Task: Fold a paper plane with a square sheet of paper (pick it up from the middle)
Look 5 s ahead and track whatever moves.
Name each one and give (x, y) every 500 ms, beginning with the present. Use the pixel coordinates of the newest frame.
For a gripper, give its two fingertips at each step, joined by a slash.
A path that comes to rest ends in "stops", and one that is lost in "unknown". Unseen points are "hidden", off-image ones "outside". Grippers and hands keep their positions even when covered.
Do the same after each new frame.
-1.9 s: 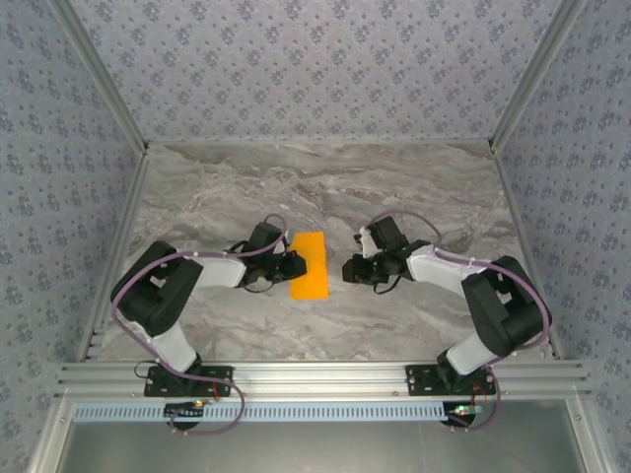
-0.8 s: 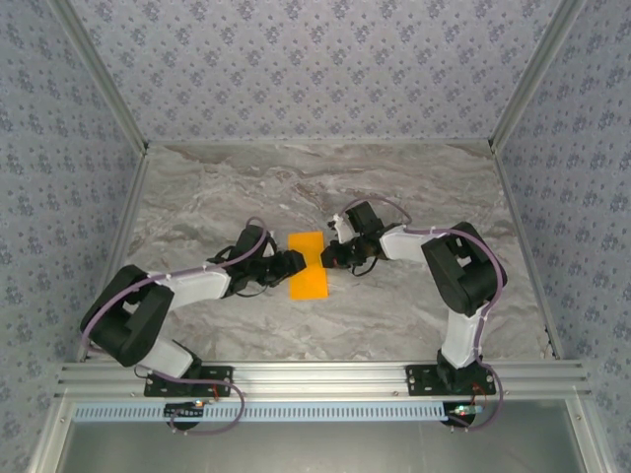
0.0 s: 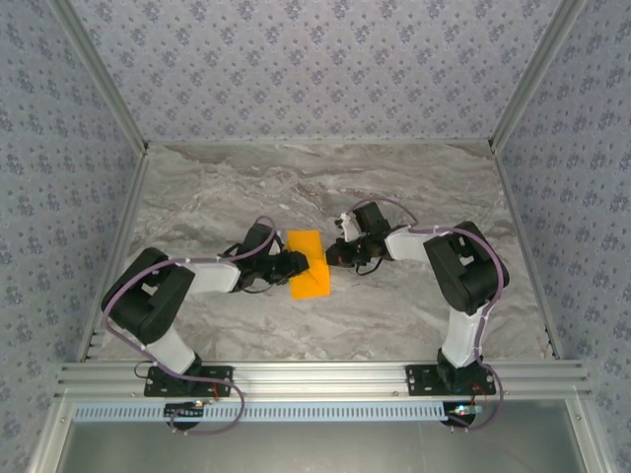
orange paper sheet: (308, 264) (308, 265) (304, 261) (284, 246) (241, 232) (264, 245) (277, 252) (279, 254) (289, 259) (299, 264) (306, 267)
robot's left gripper: (301, 271)/(308, 266) (303, 265)/(305, 263) (301, 265)/(301, 264) (277, 235)/(278, 235) (243, 228)/(244, 228) (278, 253)/(279, 254) (298, 265)/(307, 269) (307, 270)/(323, 272) (315, 243)/(336, 244) (230, 262)/(256, 245) (210, 274)/(235, 252)
robot's right gripper: (324, 262)/(325, 262) (322, 258)/(330, 260) (330, 245)/(345, 247) (341, 245)/(357, 248) (350, 249)/(367, 252) (358, 251)/(376, 254) (371, 254)/(388, 261) (370, 254)/(387, 261) (368, 254)/(386, 262) (296, 245)/(312, 245) (276, 271)/(287, 269)

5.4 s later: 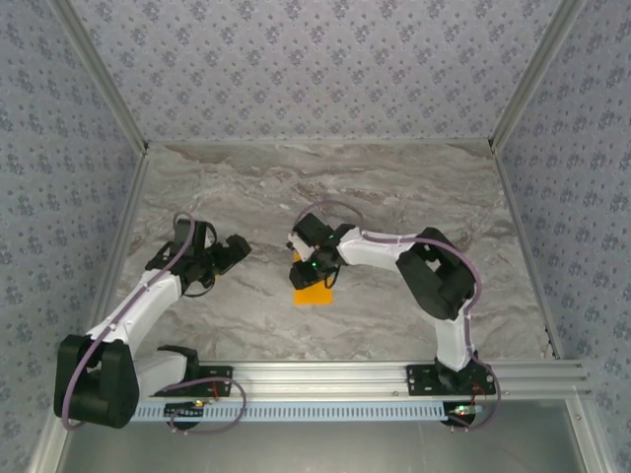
robot's left gripper: (222, 271)/(246, 250) (281, 264)/(296, 256) (306, 263)/(311, 260) (305, 265)/(309, 263) (305, 265)/(309, 263) (305, 265)/(308, 263) (305, 265)/(308, 263) (305, 265)/(308, 263) (305, 265)/(308, 264) (305, 265)/(308, 263) (299, 257)/(303, 256)
robot's right gripper: (296, 285)/(305, 280) (326, 276)/(341, 276) (340, 281)/(353, 285) (337, 289)/(347, 293) (332, 295)/(340, 298) (327, 293)/(336, 299) (329, 281)/(337, 286) (332, 293)/(336, 296) (333, 292)/(334, 292) (319, 276)/(320, 277) (317, 277)/(317, 278)

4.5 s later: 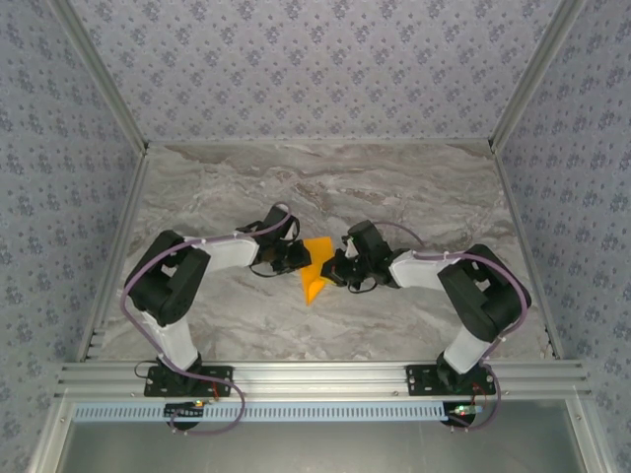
robot's left gripper: (305, 265)/(308, 263) (299, 257)/(303, 255) (301, 257)/(303, 256) (301, 257)/(303, 256) (301, 257)/(303, 256) (298, 256)/(303, 254) (307, 284)/(309, 283) (310, 291)/(312, 290) (309, 295)/(310, 294) stops
robot's right gripper: (319, 276)/(320, 277) (317, 278)/(317, 278) (314, 277)/(315, 278) (312, 275)/(313, 276) (312, 277)/(313, 277) (311, 277)/(312, 277) (311, 276)/(311, 277) (309, 275)/(312, 276) stops

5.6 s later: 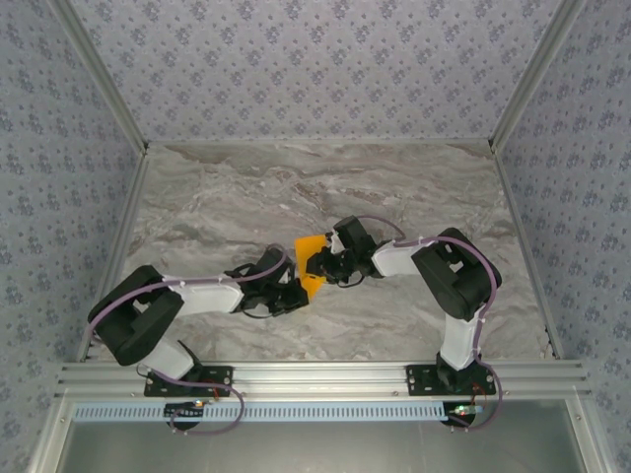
robot's left gripper: (305, 304)/(307, 303) (306, 292)/(308, 291) (307, 296)/(307, 296) (306, 296)/(306, 296) (305, 297)/(305, 297) (306, 292)/(306, 292) (304, 295)/(305, 295) (305, 295)/(305, 295) (305, 294)/(306, 294) (307, 293)/(307, 293) (306, 288)/(307, 288)
robot's right gripper: (305, 273)/(312, 276) (306, 273)/(312, 276) (306, 271)/(313, 275) (324, 261)/(327, 262) (317, 281)/(319, 281) (311, 284)/(313, 285) (316, 280)/(317, 280) (328, 263)/(329, 264) (319, 272)/(320, 272) (324, 266)/(325, 266) (316, 271)/(317, 272)

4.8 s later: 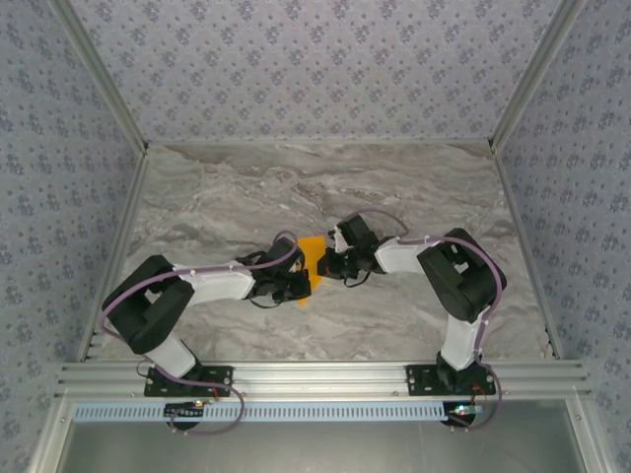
robot's left gripper: (307, 292)/(307, 292) (310, 284)/(310, 284) (311, 293)/(311, 293) (302, 309)/(302, 309) (309, 273)/(309, 273) (298, 279)/(299, 279) (298, 279)/(299, 279) (306, 267)/(306, 267) (296, 272)/(297, 272) stops
robot's right gripper: (317, 273)/(318, 273) (316, 271)/(316, 271) (316, 271)/(317, 271) (316, 270)/(317, 270) (324, 257)/(334, 261) (328, 262)/(337, 267) (326, 262)/(334, 266) (326, 262)/(334, 266) (326, 262)/(334, 266) (324, 262)/(329, 265) (318, 262)/(323, 265)

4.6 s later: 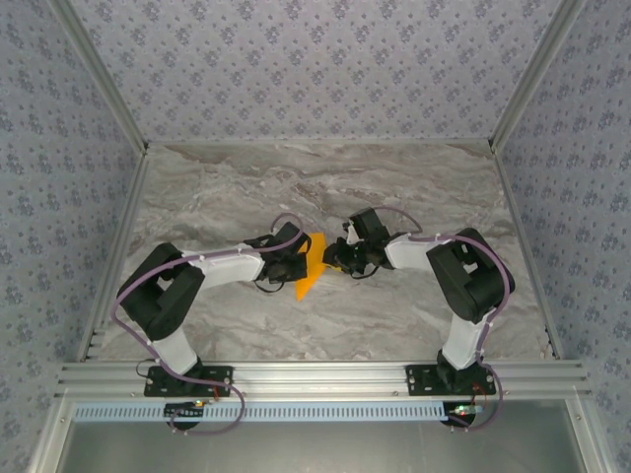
orange paper sheet: (310, 261) (310, 261) (314, 256) (322, 252) (328, 254) (332, 256) (331, 258) (334, 257) (335, 260) (336, 266) (337, 269)
robot's left gripper: (296, 272)/(297, 272) (296, 272)/(297, 272) (288, 258)/(301, 256) (282, 251)/(305, 251) (301, 271)/(323, 285) (309, 268)/(326, 286) (318, 267)/(329, 280) (321, 271)/(325, 275) (319, 274)/(320, 275) (324, 281)/(325, 281) (324, 283)/(325, 283)
robot's right gripper: (323, 262)/(328, 265) (316, 263)/(321, 266) (320, 259)/(320, 260) (334, 245)/(334, 246) (336, 263)/(336, 263) (335, 261)/(336, 262) (334, 263)/(335, 263) (334, 252)/(343, 264) (341, 247)/(356, 258) (341, 258)/(353, 264) (336, 263)/(347, 269)

